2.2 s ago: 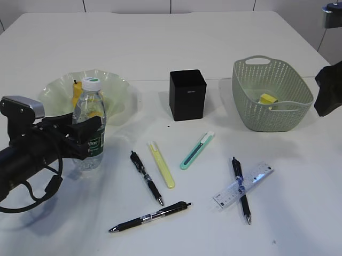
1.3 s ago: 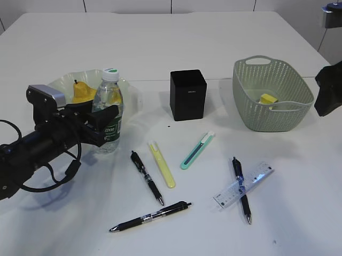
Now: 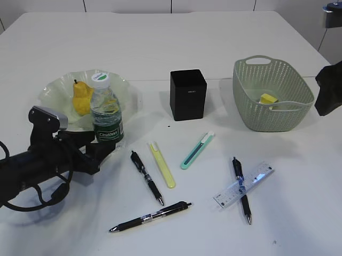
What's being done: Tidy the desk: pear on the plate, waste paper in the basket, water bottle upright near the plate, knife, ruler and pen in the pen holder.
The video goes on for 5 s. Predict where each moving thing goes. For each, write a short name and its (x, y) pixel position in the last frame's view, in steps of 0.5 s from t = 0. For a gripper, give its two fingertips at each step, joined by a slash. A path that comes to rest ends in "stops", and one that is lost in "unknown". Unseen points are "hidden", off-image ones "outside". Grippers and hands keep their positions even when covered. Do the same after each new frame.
robot's left gripper: (97, 138)/(114, 145) (94, 123)/(111, 131) (76, 99)/(96, 110) (12, 73)/(37, 73) outside outside outside outside outside stops
robot's right gripper: (323, 110)/outside (323, 110)/outside (324, 111)/outside (324, 111)/outside (323, 111)/outside (323, 112)/outside (315, 112)/outside (272, 114)/(303, 112) (207, 91)/(234, 93) (194, 117)/(217, 122) (194, 122)/(217, 129)

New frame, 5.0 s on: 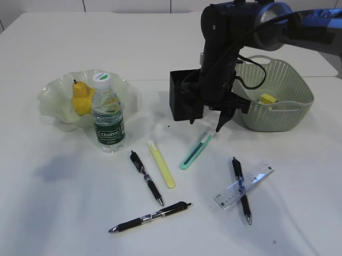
mint green utility knife: (198, 150) (198, 150) (198, 150) (198, 150) (198, 150) (198, 151) (198, 152) (198, 144) (196, 121) (195, 99) (204, 78)
robot's right gripper: (194, 122)/(217, 129) (198, 126)/(220, 134) (197, 134)/(218, 143) (198, 131)/(217, 141) (197, 133)/(217, 142) (199, 136)/(218, 145) (200, 139)/(217, 147) (204, 141)/(210, 144) (199, 132)/(206, 134) (191, 88)/(198, 89) (208, 66)/(215, 66)

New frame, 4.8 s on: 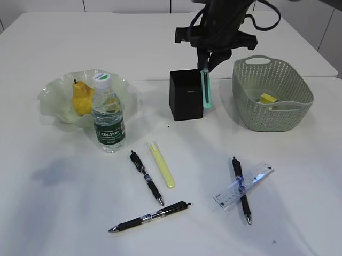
mint green utility knife: (206, 86) (202, 65) (187, 65) (182, 59) (182, 68) (186, 82) (183, 87) (182, 89) (182, 89) (182, 89) hidden
robot's right gripper: (202, 69)/(209, 70) (198, 47)/(204, 47) (182, 47)/(188, 47) (178, 38)/(184, 38) (177, 51)/(183, 50) (180, 66)/(186, 65) (175, 69)/(191, 68) (183, 38)/(202, 37) (176, 53)/(197, 52) (163, 76)/(181, 74) (154, 105)/(171, 104)

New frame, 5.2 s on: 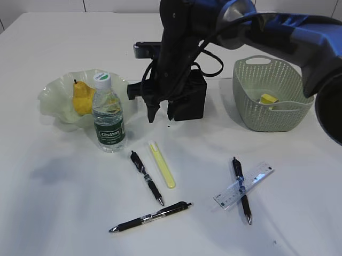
yellow utility knife: (161, 164) (161, 164) (161, 164) (161, 164) (162, 164) (164, 156) (166, 133) (183, 109) (224, 87) (246, 88) (215, 65)
robot's right gripper: (152, 119)/(169, 117) (148, 136)/(165, 133) (151, 143)/(168, 139) (153, 145)/(169, 141) (150, 155)/(166, 151) (156, 154)/(162, 152) (156, 135)/(162, 133) (159, 89)/(166, 87) (213, 68)/(220, 67) (240, 76)/(248, 74) (194, 33)/(201, 31)

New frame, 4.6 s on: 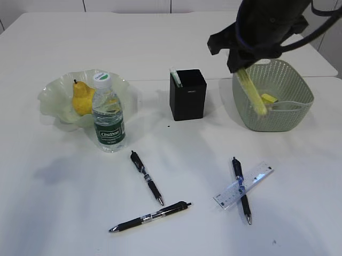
yellow utility knife: (250, 88) (206, 60) (187, 43) (188, 50) (188, 75) (190, 90) stops
robot's right gripper: (232, 66)/(239, 64) (187, 32)/(193, 30) (178, 31)/(184, 29) (181, 40)/(187, 38) (177, 50)/(185, 48) (175, 49)/(186, 46) (199, 28)/(212, 25) (233, 59)/(243, 49) (244, 132)/(243, 118) (245, 155)/(239, 141) (245, 168)/(233, 154)

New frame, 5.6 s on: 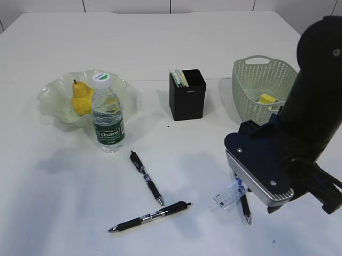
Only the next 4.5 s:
clear plastic ruler: (244, 185) (244, 185) (244, 185) (244, 185) (244, 185) (246, 187) (250, 189) (251, 187) (230, 174) (210, 152)
robot's right gripper: (274, 210)/(256, 192) (247, 204)/(228, 184) (239, 200)/(222, 181) (237, 203)/(220, 184) (237, 209)/(221, 191) (238, 209)/(223, 193) (237, 208)/(226, 196) (238, 207)/(227, 195) (227, 182)/(217, 168) (187, 165)/(184, 149)

